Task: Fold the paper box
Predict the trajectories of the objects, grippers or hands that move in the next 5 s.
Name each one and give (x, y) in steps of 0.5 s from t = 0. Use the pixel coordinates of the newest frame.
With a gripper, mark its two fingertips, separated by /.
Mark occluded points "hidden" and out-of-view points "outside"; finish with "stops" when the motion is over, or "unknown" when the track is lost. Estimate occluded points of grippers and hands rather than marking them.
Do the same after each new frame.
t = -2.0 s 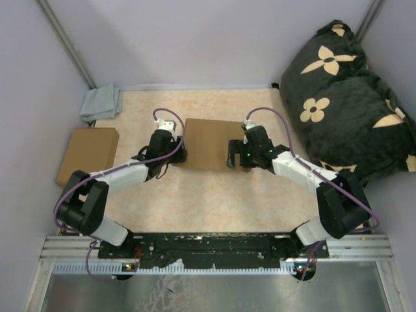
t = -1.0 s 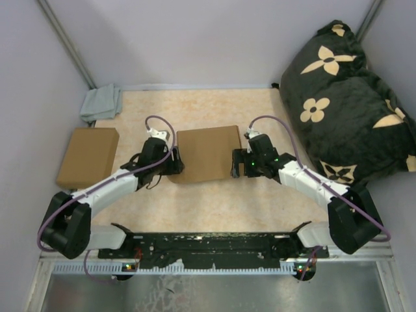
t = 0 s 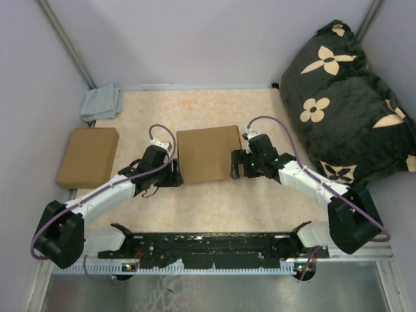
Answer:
robot's left gripper: (170, 182)/(183, 181) (171, 180)/(183, 181) (170, 178)/(182, 178) (174, 175)/(186, 176) (179, 174)/(191, 176) (181, 177)/(192, 179) stops

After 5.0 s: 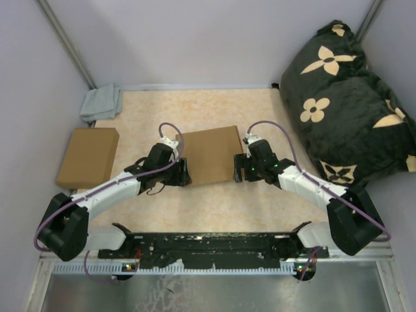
brown cardboard box: (209, 156) (209, 156) (208, 155) (208, 155) (207, 155) (206, 155) (206, 155) (207, 155) (208, 156) (206, 160) (202, 171)
robot's left gripper: (181, 180)/(191, 181) (180, 180)/(190, 181) (180, 180)/(190, 181) (179, 181)/(190, 181) (179, 181)/(189, 182) (178, 181)/(189, 182) (174, 181)/(185, 182) (180, 175)/(180, 175) (191, 183)/(191, 183) (191, 183)/(191, 183) (192, 191)/(192, 191)
robot's right gripper: (235, 177)/(251, 174) (237, 174)/(249, 173) (235, 174)/(245, 173) (234, 174)/(244, 173) (234, 173)/(244, 171) (234, 175)/(243, 174) (235, 176)/(245, 175) (232, 144)/(233, 143) (203, 121)/(203, 121) (209, 140)/(209, 140) (201, 146)/(201, 145)

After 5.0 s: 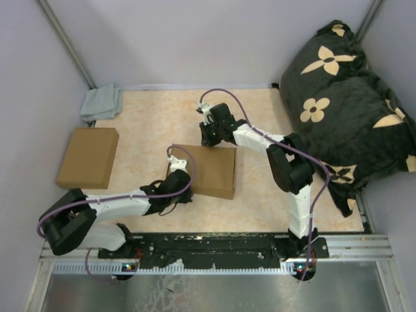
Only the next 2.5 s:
robot's left gripper: (192, 191)/(192, 191) (204, 189)/(204, 189) (222, 198)/(222, 198) (229, 193)/(235, 195) (178, 135)/(200, 136) (145, 157)/(168, 157)
robot's right gripper: (201, 146)/(201, 145) (203, 146)/(203, 146) (208, 150)/(208, 149) (209, 149)/(211, 148) (229, 125)/(252, 121) (246, 151)/(269, 149)

